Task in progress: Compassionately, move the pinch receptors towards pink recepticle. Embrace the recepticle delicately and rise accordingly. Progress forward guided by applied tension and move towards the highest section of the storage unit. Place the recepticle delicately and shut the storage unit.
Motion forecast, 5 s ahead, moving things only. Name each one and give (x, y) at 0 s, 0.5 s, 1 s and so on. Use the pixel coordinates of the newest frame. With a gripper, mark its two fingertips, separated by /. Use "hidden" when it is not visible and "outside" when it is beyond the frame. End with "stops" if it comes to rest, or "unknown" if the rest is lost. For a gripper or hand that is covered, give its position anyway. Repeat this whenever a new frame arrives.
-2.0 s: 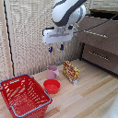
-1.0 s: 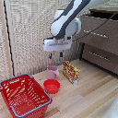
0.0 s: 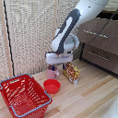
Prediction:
pink cup: (53, 72) (53, 72) (52, 72) (52, 71) (52, 63) (53, 50) (55, 36) (57, 21) hidden hidden hidden
gripper: (64, 68)/(54, 69) (63, 70)/(54, 71) (61, 70)/(56, 71) (58, 70)/(58, 70) (58, 62)/(57, 62) (59, 49)/(59, 49) (61, 35)/(60, 35) (64, 20)/(63, 20) (70, 5)/(70, 5) outside outside

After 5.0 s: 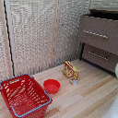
pink cup: hidden (100, 0) (108, 2) (110, 8) hidden hidden hidden hidden hidden hidden hidden
gripper: outside outside outside outside outside outside outside outside outside outside outside/(115, 0)

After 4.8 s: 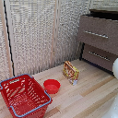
brown drawer with metal handle: (99, 33) (99, 33) (99, 33) (99, 33) (99, 33) (99, 33) (99, 33) (99, 33) (100, 32) (101, 32) (102, 31)
gripper: outside outside/(112, 4) outside/(106, 9) (114, 4)/(101, 15) (107, 11)/(97, 23) (97, 20)/(89, 31) (92, 25)/(87, 36) (91, 28)/(87, 38) (96, 29)/(93, 40) (97, 30)/(95, 36) (97, 30)/(97, 32)

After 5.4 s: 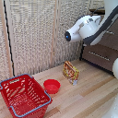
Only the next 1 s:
brown drawer with metal handle: (104, 30) (107, 28) (108, 28)
gripper: (101, 29)/(101, 30) (107, 27)/(106, 29) (108, 27)/(107, 29)

